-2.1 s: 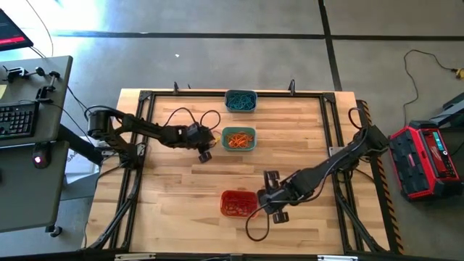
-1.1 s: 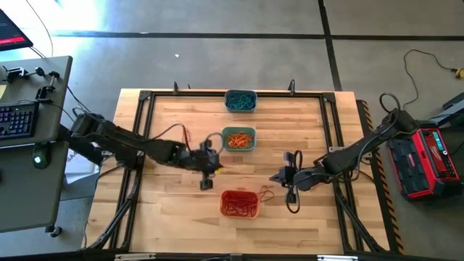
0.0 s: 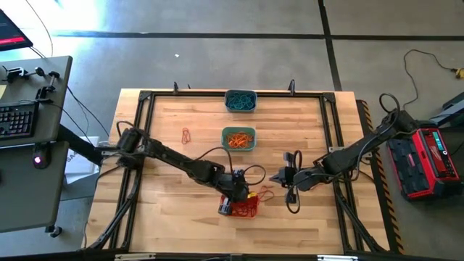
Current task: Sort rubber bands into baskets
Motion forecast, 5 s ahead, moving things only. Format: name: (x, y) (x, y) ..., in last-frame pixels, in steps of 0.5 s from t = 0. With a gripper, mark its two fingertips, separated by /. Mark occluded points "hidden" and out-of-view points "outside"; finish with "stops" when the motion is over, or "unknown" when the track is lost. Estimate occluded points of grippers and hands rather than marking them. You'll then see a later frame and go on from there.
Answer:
robot's left gripper: (243, 199)/(243, 199) (241, 199)/(241, 199) (247, 199)/(246, 203) (245, 201)/(245, 201) (249, 200)/(249, 200) (250, 201)/(250, 201) (249, 201)/(249, 201) (250, 196)/(250, 196) (250, 189)/(249, 189) (248, 194)/(246, 198) (237, 197)/(236, 201)
robot's right gripper: (270, 180)/(270, 180) (271, 181)/(271, 181) (271, 181)/(271, 181) (272, 181)/(272, 181) (272, 181)/(272, 181) (273, 180)/(273, 180) (274, 180)/(274, 180) (274, 180)/(274, 180) (274, 180)/(274, 180) (274, 189)/(274, 186) (267, 198)/(266, 190)

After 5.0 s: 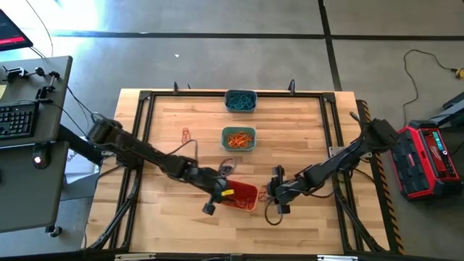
red rubber band: (265, 194) (265, 194) (265, 194) (263, 192) (247, 193) hidden hidden hidden hidden (243, 192) (243, 192)
robot's left gripper: (237, 197)/(236, 201) (219, 199)/(218, 203) (214, 201)/(213, 205) (213, 197)/(213, 201) (213, 193)/(213, 198) (215, 189)/(215, 194) (215, 189)/(215, 193) (218, 173)/(218, 177) (209, 155)/(210, 158) (185, 143)/(188, 146) (183, 134)/(189, 137)
robot's right gripper: (267, 198)/(266, 190) (266, 193)/(266, 188) (268, 187)/(268, 187) (264, 181)/(264, 181) (246, 195)/(246, 195) (247, 188)/(247, 188) (249, 186)/(249, 185) (249, 191)/(248, 183) (244, 181)/(244, 180) (254, 169)/(254, 169) (262, 166)/(262, 166)

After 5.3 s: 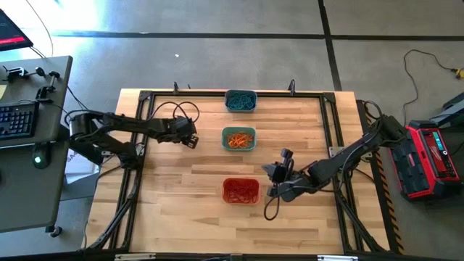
red rubber band: hidden hidden hidden hidden hidden hidden (235, 186) (241, 189) (244, 192) stops
robot's left gripper: (181, 134)/(187, 137) (184, 134)/(187, 136) (187, 134)/(187, 134) (192, 137)/(192, 137) (203, 146)/(203, 146) (218, 156)/(218, 156) (234, 173)/(234, 173) (239, 181)/(239, 181) (243, 191)/(243, 191) (243, 188)/(243, 189) (241, 187)/(240, 194)
robot's right gripper: (262, 166)/(262, 166) (261, 167)/(261, 167) (254, 166)/(254, 166) (255, 164)/(255, 164) (254, 164)/(254, 164) (256, 167)/(256, 167) (256, 171)/(256, 171) (261, 178)/(261, 178) (266, 180)/(266, 180) (268, 181)/(268, 181) (270, 182)/(270, 182)

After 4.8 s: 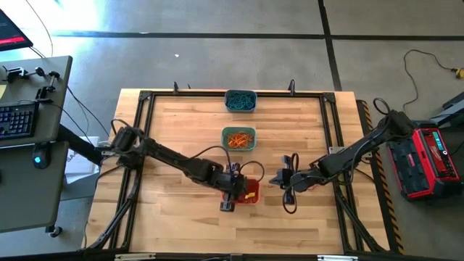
robot's left gripper: (243, 189)/(242, 194) (242, 186)/(241, 194) (238, 184)/(238, 192) (232, 178)/(231, 186) (231, 180)/(230, 187) (231, 180)/(230, 188) (231, 176)/(231, 184) (234, 178)/(233, 186) stops
robot's right gripper: (270, 182)/(270, 182) (271, 182)/(271, 182) (288, 183)/(288, 179) (305, 187)/(306, 181) (304, 187)/(306, 182) (304, 187)/(306, 181) (303, 185)/(305, 180) (304, 187)/(306, 180) (304, 189)/(306, 184) (306, 186)/(306, 186) (293, 189)/(293, 189)

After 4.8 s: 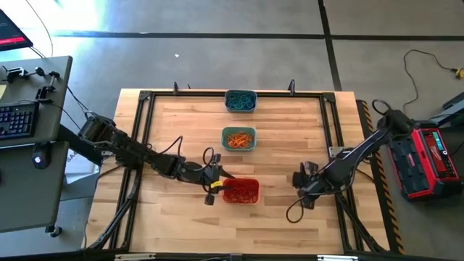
red rubber band: hidden (280, 191) (258, 192) hidden hidden hidden (241, 191) stops
robot's left gripper: (235, 179)/(234, 188) (234, 181)/(233, 189) (230, 181)/(229, 189) (224, 180)/(223, 188) (223, 180)/(222, 189) (224, 181)/(223, 189) (226, 178)/(225, 187) (230, 170)/(229, 179) (233, 162)/(232, 170) (232, 152)/(231, 160) (232, 149)/(232, 157)
robot's right gripper: (299, 188)/(299, 188) (282, 191)/(282, 191) (258, 193)/(258, 193) (244, 187)/(244, 187) (243, 190)/(243, 188) (244, 192)/(243, 186) (245, 187)/(245, 187) (261, 167)/(261, 167) (275, 159)/(275, 159) (282, 156)/(282, 156) (284, 153)/(284, 153)

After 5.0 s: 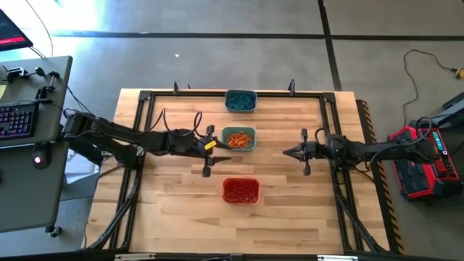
robot's left gripper: (232, 149)/(232, 157) (224, 144)/(224, 153) (204, 140)/(204, 147) (192, 137)/(192, 144) (183, 135)/(184, 142) (177, 133)/(177, 141) (180, 130)/(182, 137) (181, 134)/(182, 141) stops
robot's right gripper: (284, 153)/(284, 153) (284, 153)/(284, 153) (284, 151)/(284, 151) (284, 149)/(284, 149) (284, 147)/(284, 147) (285, 142)/(285, 142) (289, 138)/(289, 138) (293, 138)/(293, 138) (294, 132)/(294, 132) stops

